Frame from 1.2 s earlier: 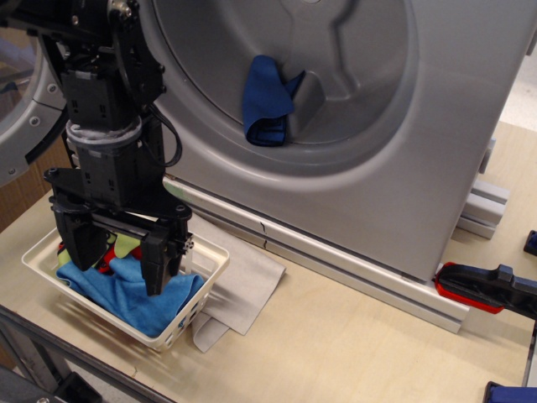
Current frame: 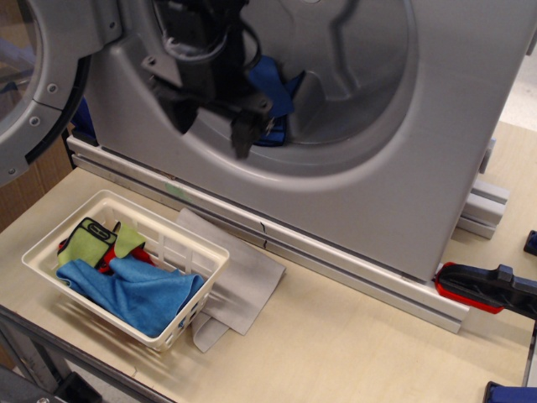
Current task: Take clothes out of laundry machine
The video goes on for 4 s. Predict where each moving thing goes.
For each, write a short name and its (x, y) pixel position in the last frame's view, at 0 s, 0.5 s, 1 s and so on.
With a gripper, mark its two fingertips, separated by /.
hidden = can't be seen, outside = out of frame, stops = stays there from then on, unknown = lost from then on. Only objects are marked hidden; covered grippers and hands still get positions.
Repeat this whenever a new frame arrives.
dark blue cloth: (268, 101) (269, 102) (270, 105) (261, 101) (237, 81) (189, 180) (149, 264) (134, 275) (126, 281)
black robot gripper: (182, 133)/(241, 159) (213, 118)/(265, 140) (235, 122)/(275, 141) (237, 125)/(259, 136) (218, 106)/(231, 113) (168, 205)/(181, 212) (122, 289)/(138, 295) (100, 293)/(129, 299) (86, 296)/(123, 302)

